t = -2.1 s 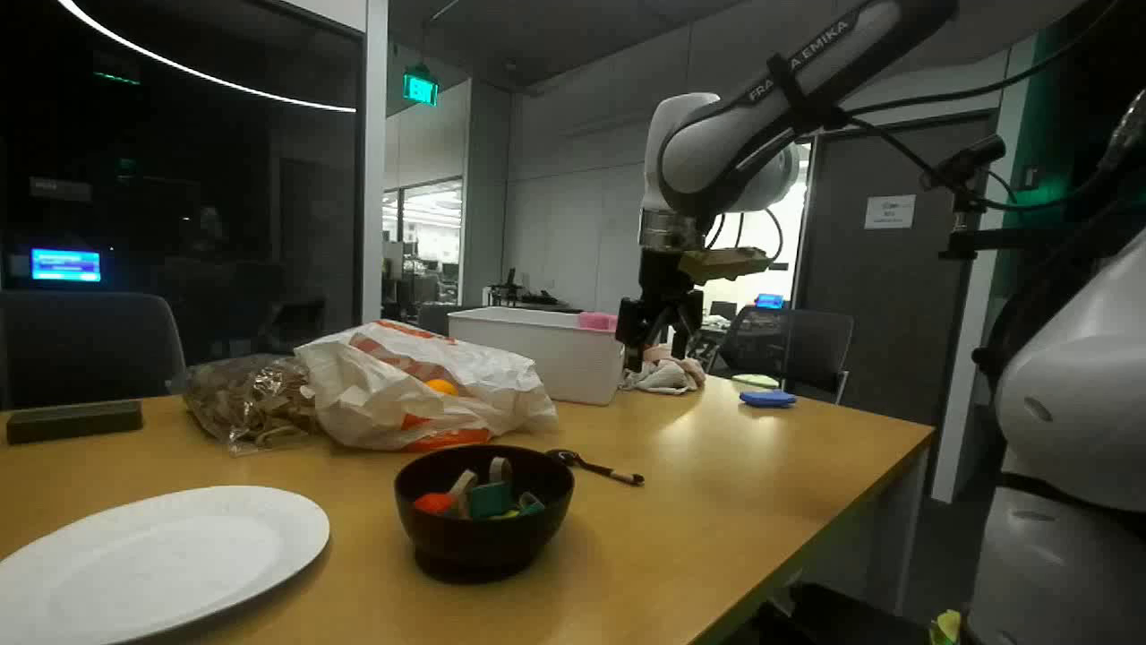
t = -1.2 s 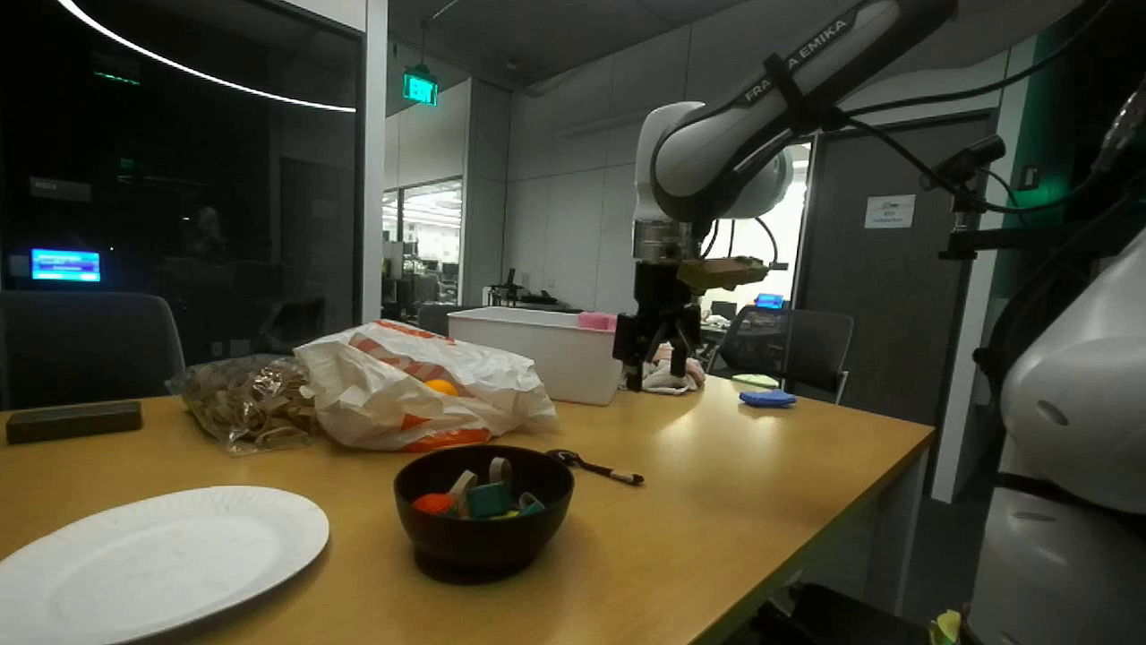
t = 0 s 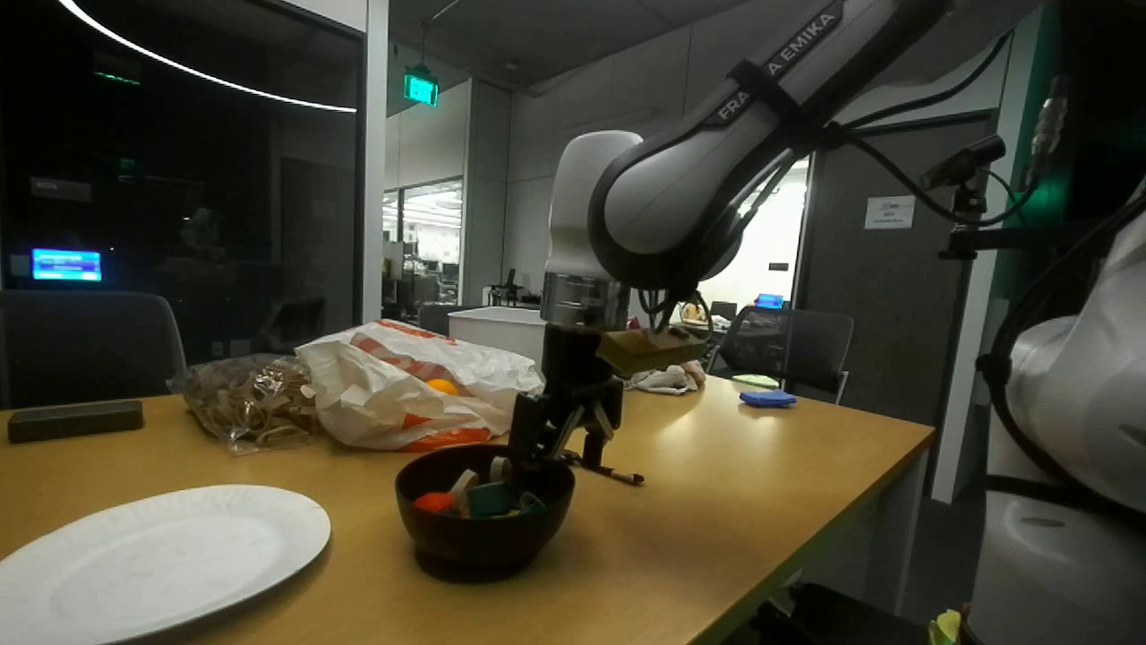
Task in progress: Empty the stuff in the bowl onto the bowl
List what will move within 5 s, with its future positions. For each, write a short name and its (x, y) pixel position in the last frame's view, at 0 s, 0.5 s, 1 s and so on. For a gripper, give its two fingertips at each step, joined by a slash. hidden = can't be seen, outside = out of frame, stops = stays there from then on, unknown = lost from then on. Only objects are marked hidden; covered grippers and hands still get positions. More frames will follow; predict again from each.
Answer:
black bowl: (483, 512) (487, 511) (492, 515) (451, 515) (403, 513) (349, 512) (284, 513) (269, 519) (279, 523) stops
white paper plate: (150, 564) (150, 564) (150, 564) (148, 564) (145, 563) (133, 561) (91, 553) (72, 543) stops
red toy strawberry: (435, 509) (438, 504) (453, 535) (416, 546) (371, 553) (321, 563) (254, 570) (236, 551) (256, 536) stops
teal block: (489, 502) (487, 502) (490, 508) (452, 506) (408, 503) (359, 502) (293, 513) (271, 518) (283, 514) stops
yellow block: (508, 520) (508, 516) (512, 518) (476, 511) (434, 504) (386, 498) (320, 507) (298, 524) stops
wide tan rubber band: (460, 491) (464, 489) (461, 509) (421, 514) (376, 515) (324, 519) (248, 525) (220, 522) (231, 521) stops
gripper: (589, 467)/(538, 491) (578, 501)/(551, 517) (548, 490)/(542, 494) (539, 467)/(532, 473) (511, 443)/(504, 450) (438, 447)/(429, 455) (367, 421)/(359, 430) (292, 335)/(281, 344) (347, 360)/(312, 386) (363, 365)/(320, 397) (382, 361)/(308, 411)

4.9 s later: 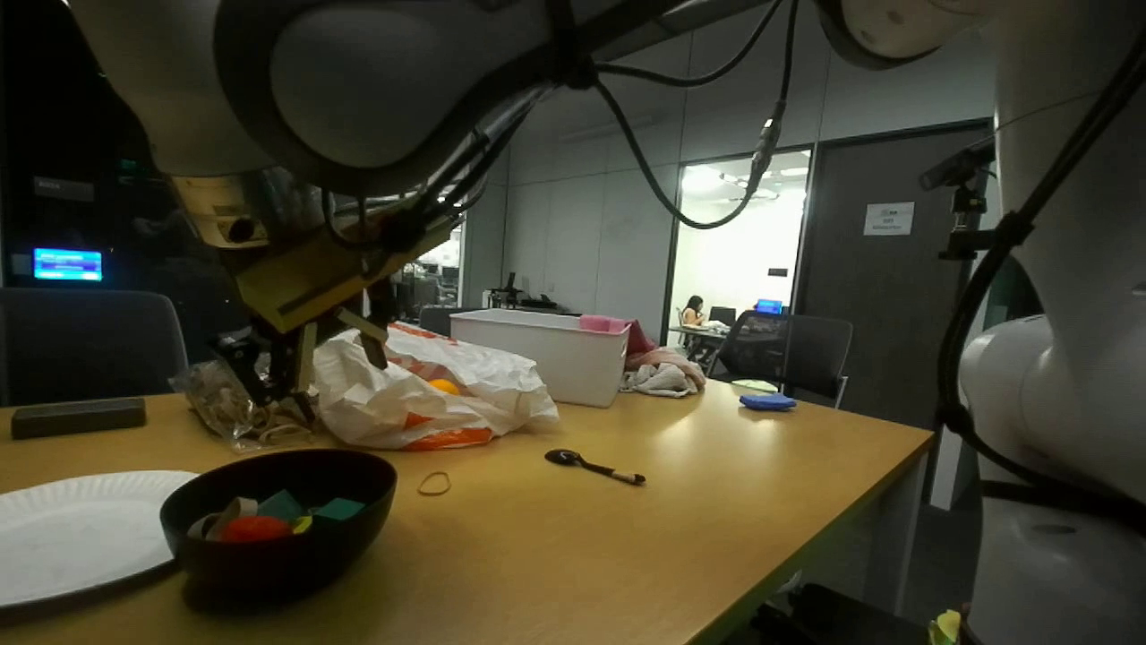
black bowl: (279, 523) (279, 523) (279, 523) (279, 522) (275, 511) (267, 482) (233, 463) (155, 457) (76, 452) (43, 413) (39, 351)
red toy strawberry: (256, 536) (256, 536) (256, 536) (256, 537) (257, 538) (248, 525) (210, 515) (129, 518) (48, 522) (15, 518) (14, 509)
teal block: (283, 514) (283, 514) (283, 514) (281, 514) (274, 507) (260, 487) (219, 471) (134, 469) (48, 467) (19, 500) (27, 557)
yellow block: (303, 529) (303, 529) (304, 528) (307, 526) (308, 515) (295, 487) (274, 469) hidden hidden hidden (86, 520)
wide tan rubber band: (231, 521) (231, 521) (231, 521) (230, 522) (227, 520) (221, 503) (208, 489) hidden hidden hidden (75, 407)
gripper: (375, 364)/(311, 410) (405, 383)/(329, 425) (424, 440)/(349, 482) (402, 487)/(363, 511) (374, 471)/(363, 477) (364, 423)/(358, 427) (321, 385)/(315, 388) (265, 331)/(258, 335) (174, 356)/(167, 361) (69, 313)/(60, 319) (108, 262)/(103, 268)

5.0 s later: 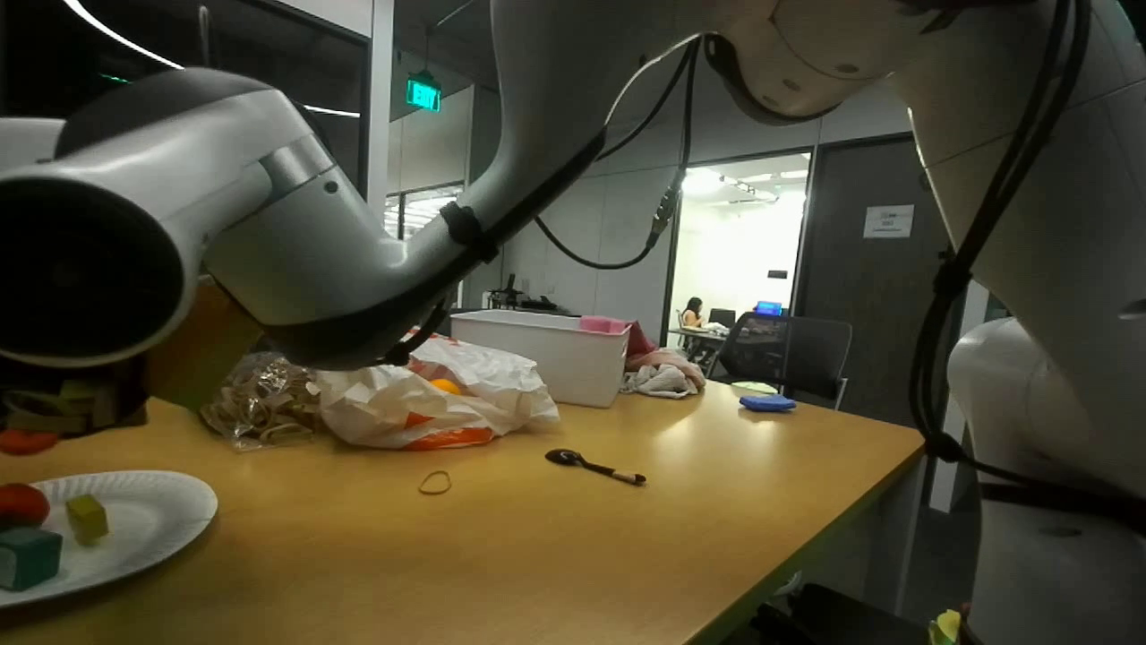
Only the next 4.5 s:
black bowl: (39, 351) (30, 358) (22, 366) (29, 379) (26, 328) (139, 253) (265, 278) (332, 345) (410, 460) (452, 453)
yellow block: (86, 520) (114, 519) (138, 518) stops
wide tan rubber band: (75, 407) (71, 465) (68, 516) stops
gripper: (108, 262)/(103, 268) (134, 284)/(128, 290) (50, 252)/(43, 259) (31, 251)/(26, 259) (53, 247)/(50, 255) (209, 166)/(205, 172) (293, 186)/(290, 192) (362, 270)/(359, 275) (414, 363)/(410, 367) (409, 412)/(397, 420)

